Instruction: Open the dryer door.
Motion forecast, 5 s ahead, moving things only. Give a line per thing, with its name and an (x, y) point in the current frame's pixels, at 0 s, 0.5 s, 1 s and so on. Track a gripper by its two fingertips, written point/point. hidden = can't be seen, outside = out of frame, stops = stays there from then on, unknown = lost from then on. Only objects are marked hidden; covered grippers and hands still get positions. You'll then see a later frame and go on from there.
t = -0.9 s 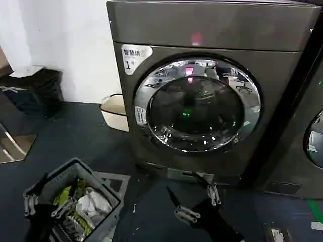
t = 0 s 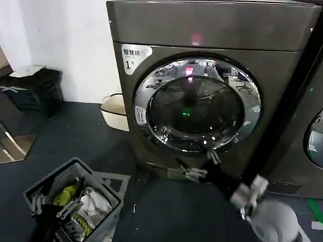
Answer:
round chrome and glass dryer door: (197, 106) (197, 106) (197, 106) (197, 106) (196, 108) (195, 116) (197, 130) (205, 142) (211, 148) (234, 156) (268, 167)
left gripper: (49, 180)/(83, 182) (52, 180)/(85, 184) (55, 183)/(86, 186) (56, 182)/(86, 186) (54, 177)/(84, 181) (62, 164)/(85, 174) (80, 144)/(95, 153) (118, 132)/(128, 146) (154, 147)/(161, 167) (191, 160)/(197, 184) (228, 172)/(235, 198)
right gripper: (176, 158)/(196, 144) (154, 141)/(172, 129) (144, 135)/(159, 123) (138, 129)/(152, 118) (133, 134)/(147, 119) (137, 156)/(147, 134) (161, 194)/(158, 166) (201, 199)/(198, 171) outside outside outside

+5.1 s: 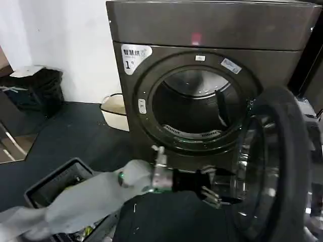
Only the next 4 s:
round chrome and glass dryer door: (275, 169) (296, 167) (308, 161) (311, 158) stops
left gripper: (235, 174)/(243, 201) (269, 170)/(280, 196) (278, 152)/(293, 175) (243, 129)/(256, 147) (182, 129)/(191, 151) (114, 163)/(118, 188) (85, 180)/(79, 202) (76, 184)/(69, 206) (74, 185)/(66, 210)

